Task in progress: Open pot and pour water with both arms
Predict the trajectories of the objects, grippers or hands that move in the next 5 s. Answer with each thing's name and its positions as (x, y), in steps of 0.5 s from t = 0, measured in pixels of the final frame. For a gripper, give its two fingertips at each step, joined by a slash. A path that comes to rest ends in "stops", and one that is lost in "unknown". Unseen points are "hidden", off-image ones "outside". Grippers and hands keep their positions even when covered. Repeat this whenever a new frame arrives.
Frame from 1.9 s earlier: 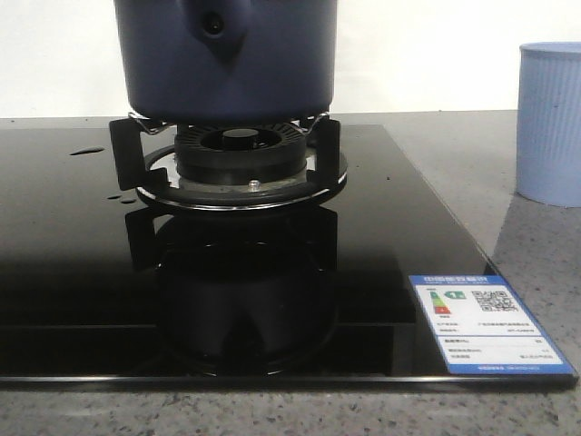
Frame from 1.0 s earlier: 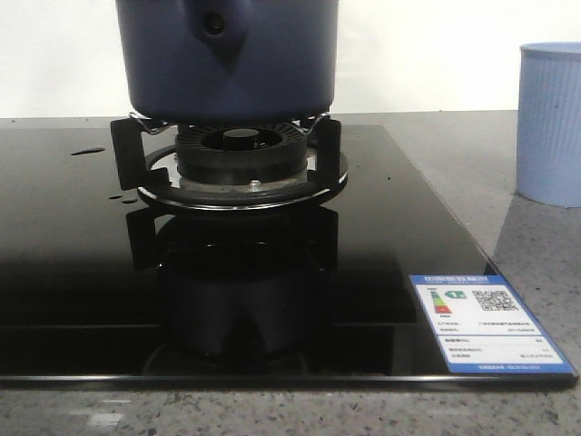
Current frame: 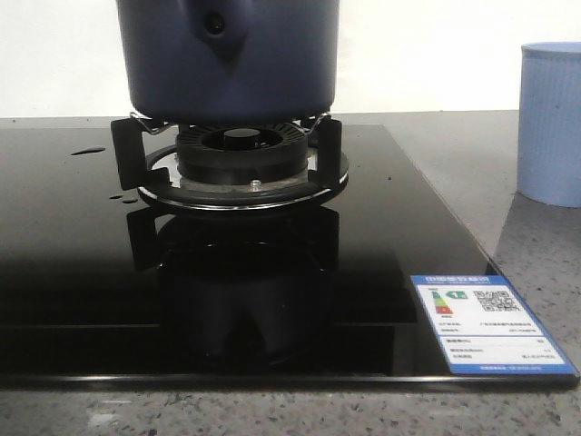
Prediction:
light blue ribbed cup: (552, 124) (552, 124) (552, 124) (551, 123) (548, 118) (494, 32) hidden hidden hidden hidden hidden
right gripper: outside outside (533, 91)/(548, 80) (522, 109)/(540, 97) (524, 99)/(539, 91) outside outside outside outside outside outside

